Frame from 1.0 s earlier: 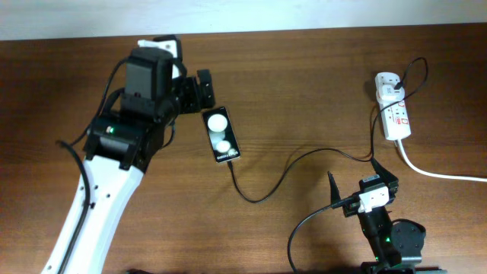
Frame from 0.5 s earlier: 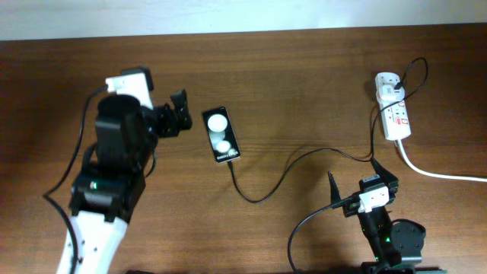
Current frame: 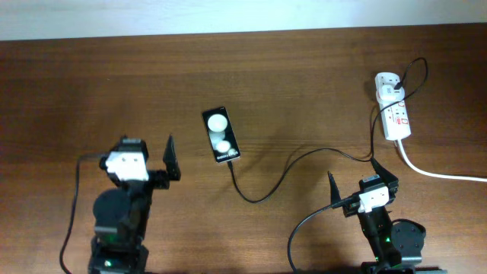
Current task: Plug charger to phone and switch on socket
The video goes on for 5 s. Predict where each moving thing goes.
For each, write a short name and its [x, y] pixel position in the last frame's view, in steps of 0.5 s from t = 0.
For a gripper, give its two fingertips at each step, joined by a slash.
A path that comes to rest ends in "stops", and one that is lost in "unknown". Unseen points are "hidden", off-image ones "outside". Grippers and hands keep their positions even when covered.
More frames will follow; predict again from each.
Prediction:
robot's left gripper: [125, 138]/[169, 137] [115, 165]/[157, 161] [119, 175]/[160, 172] stops

